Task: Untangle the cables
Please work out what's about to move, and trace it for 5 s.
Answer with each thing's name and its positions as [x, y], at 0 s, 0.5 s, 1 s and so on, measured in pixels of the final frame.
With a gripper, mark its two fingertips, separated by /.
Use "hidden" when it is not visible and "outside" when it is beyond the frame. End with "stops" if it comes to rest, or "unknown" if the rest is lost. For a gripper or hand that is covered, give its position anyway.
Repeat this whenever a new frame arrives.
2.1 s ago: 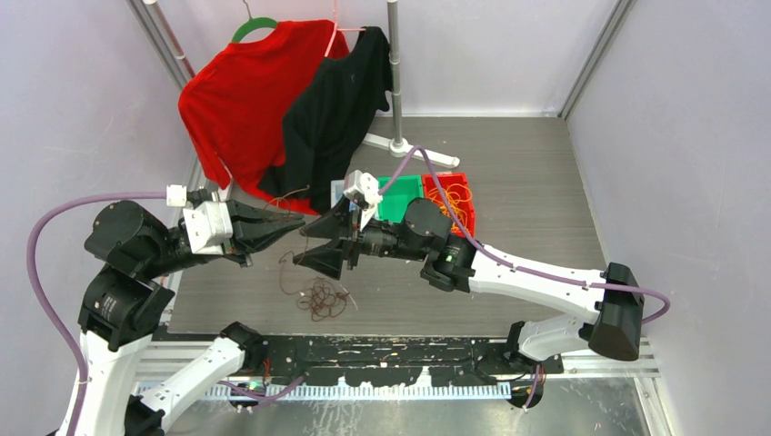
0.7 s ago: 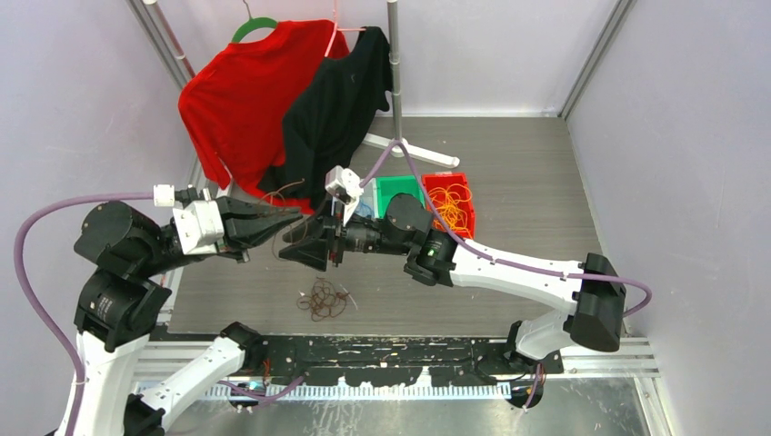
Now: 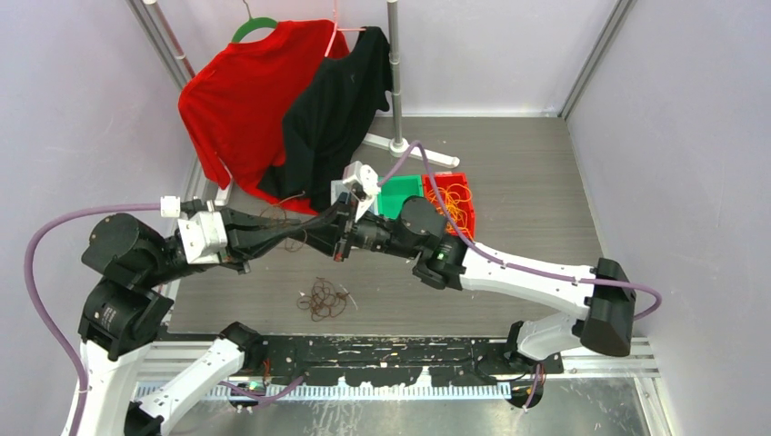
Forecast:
thin brown cable: [287, 226] [293, 245] [290, 248] [320, 228] [379, 194] [396, 201] [401, 206] [405, 210] [402, 215] stops
left gripper: [302, 222]/[302, 225] [306, 229]/[306, 233] [305, 230]/[305, 234] [303, 235]/[305, 252] [296, 246]/[302, 291] [289, 247]/[295, 293] [288, 246]/[294, 291] stops
right gripper: [289, 229]/[289, 234] [313, 225]/[307, 239] [314, 235]/[305, 254] [322, 230]/[322, 233] [375, 182]/[377, 185] [399, 184]/[402, 188] [411, 193]/[414, 196] [409, 195]/[414, 199] [400, 207]/[405, 209] [389, 213]/[396, 217] [382, 207]/[390, 217]

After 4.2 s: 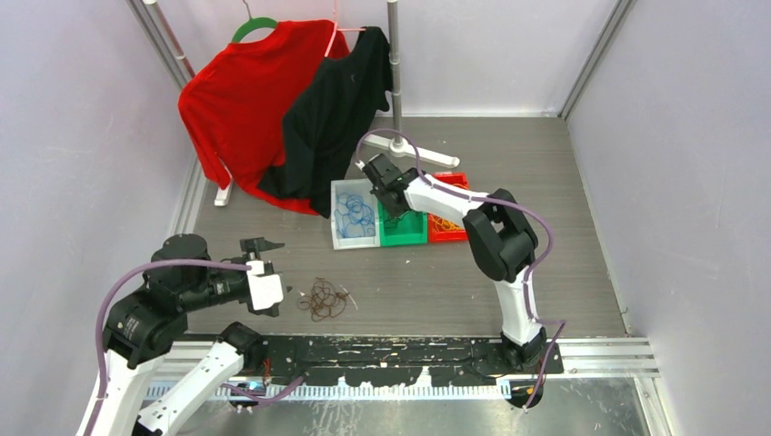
thin brown cable: [323, 297] [323, 297] [323, 297] [323, 297] [323, 297] [323, 296] [329, 291] [331, 282] [312, 274] [330, 285] [322, 294]
left gripper: [284, 245]/[292, 289] [286, 242]/[295, 289] [289, 239]/[298, 288] [292, 234]/[302, 287] [281, 227]/[295, 273] [278, 228]/[294, 270] [283, 236]/[298, 274] [295, 244]/[305, 279] [303, 249]/[313, 280] [304, 252]/[311, 279] [306, 256]/[311, 283]
right gripper: [393, 216]/[399, 217] [385, 210]/[393, 217] [378, 205]/[388, 218] [364, 218]/[374, 235] [338, 262]/[351, 281] [330, 277]/[339, 289] [333, 267]/[335, 270] [323, 250]/[324, 253] [301, 236]/[302, 239] [313, 247]/[314, 250] [312, 259]/[313, 261]

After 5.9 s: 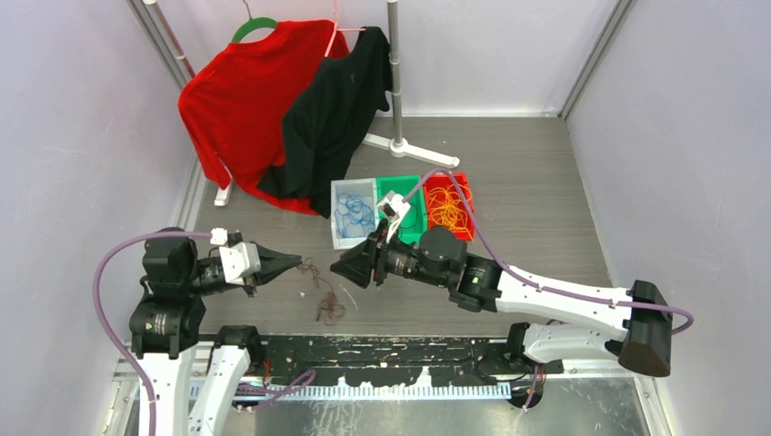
thin brown cable: [320, 287] [322, 284] [311, 281] [312, 284] [313, 286] [308, 279] [332, 286] [324, 290] [315, 288] [309, 281] [303, 270]
thin brown cable: [330, 311] [334, 311] [317, 305] [318, 307] [320, 312] [316, 309] [333, 296] [323, 298] stops
left gripper: [301, 258]/[301, 260] [299, 251]/[299, 254] [299, 248]/[299, 252] [301, 249]/[301, 253] [301, 250]/[301, 253] [298, 247]/[298, 251] [300, 239]/[309, 264] [308, 250]/[314, 278] [310, 256]/[311, 267] [305, 251]/[305, 254] [297, 237]/[297, 240]
right gripper: [339, 257]/[330, 269] [327, 258]/[312, 276] [314, 261]/[307, 272] [319, 255]/[312, 266] [316, 277]/[323, 296] [305, 283]/[321, 305] [318, 262]/[319, 267] [310, 266]/[311, 270] [306, 267]/[308, 272] [309, 274]/[312, 279] [315, 280]/[319, 285]

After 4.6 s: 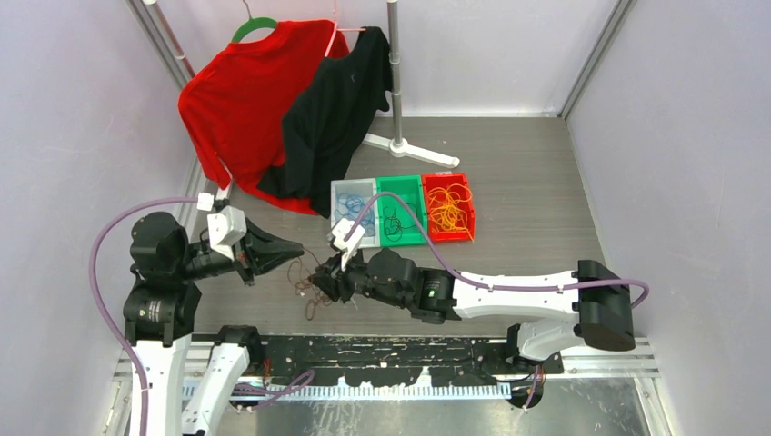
thin brown cable: [307, 279] [302, 266] [296, 253] [274, 207] [240, 137] [280, 208] [292, 230] [303, 239] [362, 188] [401, 156] [397, 178]
thin brown cable: [317, 301] [323, 297] [330, 292] [346, 307] [370, 337] stops
left gripper: [304, 248]/[304, 252] [294, 232]/[294, 236] [285, 216]/[285, 220] [257, 177]/[259, 182] [217, 120]/[222, 128] [252, 148]/[256, 155] [290, 201]/[290, 206] [294, 214]/[296, 221] [288, 201]/[301, 232] [283, 195]/[305, 242] [282, 199]/[304, 246]
right gripper: [310, 277]/[313, 282] [317, 281]/[321, 286] [325, 286]/[328, 291] [328, 291]/[336, 302] [329, 297]/[343, 317] [330, 280]/[341, 306] [347, 229]/[325, 268] [312, 226]/[295, 259] [357, 189]/[351, 204] [390, 163]/[391, 167] [393, 169]/[395, 173]

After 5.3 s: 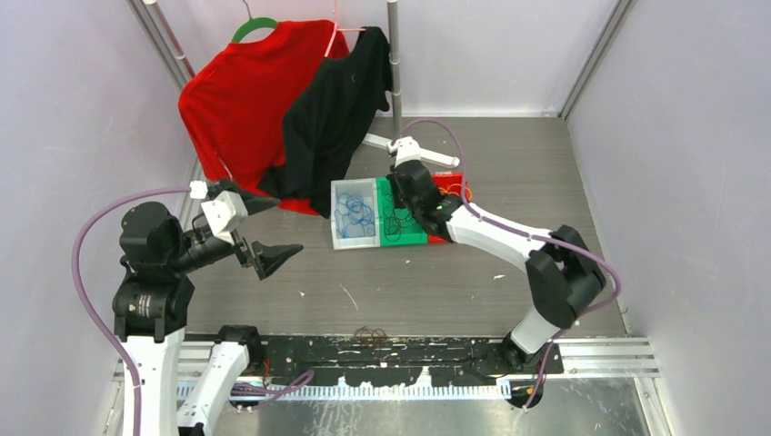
thin brown cable: [371, 338] [371, 338] [371, 338] [371, 338] [365, 317] [355, 281] [370, 238] [400, 215] stops
left gripper: [281, 201]/[304, 247] [278, 205]/[302, 248] [277, 207]/[302, 247] [277, 207]/[302, 248] [283, 216]/[305, 256] [293, 232]/[309, 271] [296, 243]/[310, 278] [285, 232]/[300, 263] [280, 218]/[290, 246] [281, 214]/[293, 235] [284, 212]/[297, 227]
right gripper: [389, 177]/[393, 182] [381, 184]/[387, 191] [366, 193]/[377, 226] [354, 276]/[375, 306] [349, 297]/[369, 319] [349, 270]/[358, 280] [371, 229]/[374, 233] [399, 196]/[411, 200] [425, 194]/[452, 204] [504, 201]/[547, 236] [505, 204]/[555, 231]

